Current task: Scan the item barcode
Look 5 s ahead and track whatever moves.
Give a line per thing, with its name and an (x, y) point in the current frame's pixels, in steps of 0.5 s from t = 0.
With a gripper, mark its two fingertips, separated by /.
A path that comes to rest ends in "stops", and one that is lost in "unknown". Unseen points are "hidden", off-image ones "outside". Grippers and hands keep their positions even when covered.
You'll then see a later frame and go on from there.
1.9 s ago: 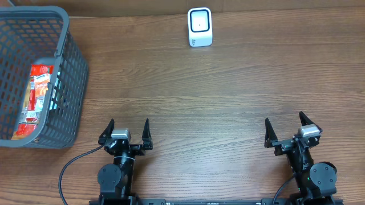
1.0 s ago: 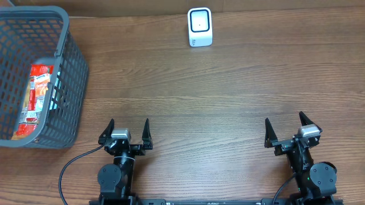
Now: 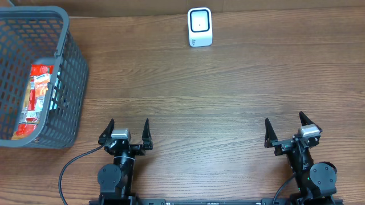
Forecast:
left gripper: (112, 119)/(148, 118) (112, 119)/(148, 118) (112, 119)/(148, 118) (112, 119)/(148, 118) (112, 119)/(148, 118) (112, 119)/(148, 118) (112, 119)/(148, 118) (112, 119)/(148, 118) (113, 121)/(149, 121) (117, 132)/(156, 131) (116, 120)/(159, 120)

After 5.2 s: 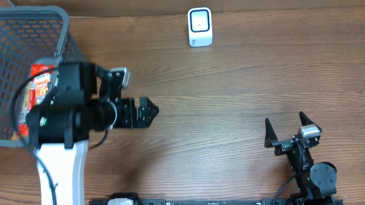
teal and orange packet: (44, 93) (44, 93) hidden hidden hidden (44, 93) (44, 93) (44, 93) (41, 88) (30, 74) (1, 42)
left gripper: (114, 109)/(159, 109) (107, 71)/(152, 70) (44, 52)/(87, 48) (37, 63)/(73, 59) (29, 74)/(59, 71) (29, 83)/(53, 81) (35, 87)/(54, 85) (37, 89)/(54, 87) (34, 85)/(51, 84) (24, 75)/(43, 72) (0, 43)/(11, 40)

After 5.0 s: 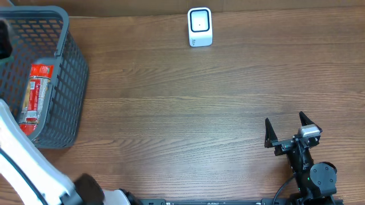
teal and orange packet: (1, 42) (74, 57) (143, 82) (184, 99) (189, 98) (193, 97) stops
left gripper: (0, 43)/(11, 40) (60, 59)/(97, 57) (129, 81)/(159, 84) (175, 96)/(194, 100) (179, 95)/(203, 101) (184, 95)/(212, 101) (186, 75)/(216, 80) (84, 41)/(124, 39) (0, 76)/(25, 64) (11, 86)/(33, 78) (22, 95)/(41, 92)

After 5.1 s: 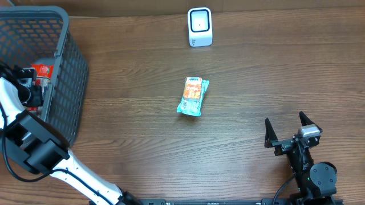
long red spaghetti pack: (33, 101) (33, 101) (33, 101) (37, 96) (47, 95) (52, 96) stops
left gripper: (24, 97)/(43, 95) (23, 102)/(41, 101) (25, 102)/(43, 101) (29, 94)/(45, 93) outside outside outside (40, 83)/(60, 79) (40, 83)/(61, 79) (42, 84)/(62, 79) (45, 85)/(61, 82)

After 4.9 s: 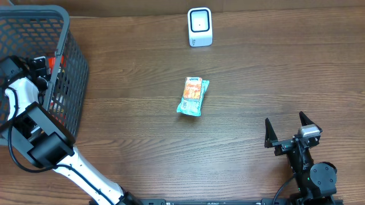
long red spaghetti pack: (53, 96) (52, 96) (39, 89) (14, 72) (1, 54) (72, 74) (124, 95) (163, 108) (165, 110) stops
left gripper: (44, 85)/(62, 81) (46, 85)/(60, 82) (31, 79)/(48, 75) (5, 67)/(23, 63) (0, 59)/(5, 53) (55, 75)/(89, 70) (114, 83)/(137, 82) (159, 91)/(173, 93) (155, 90)/(179, 92) (128, 79)/(154, 78) (97, 75)/(124, 68)

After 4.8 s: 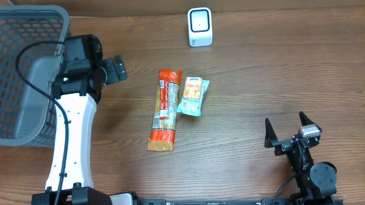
right gripper: (267, 118)/(301, 112) (267, 118)/(301, 112) (267, 118)/(301, 112) (267, 118)/(301, 112) (267, 118)/(301, 112) (272, 120)/(306, 113) (279, 122)/(315, 116) (288, 121)/(327, 115) (267, 109)/(309, 105) (249, 105)/(289, 99) (234, 93)/(269, 85)

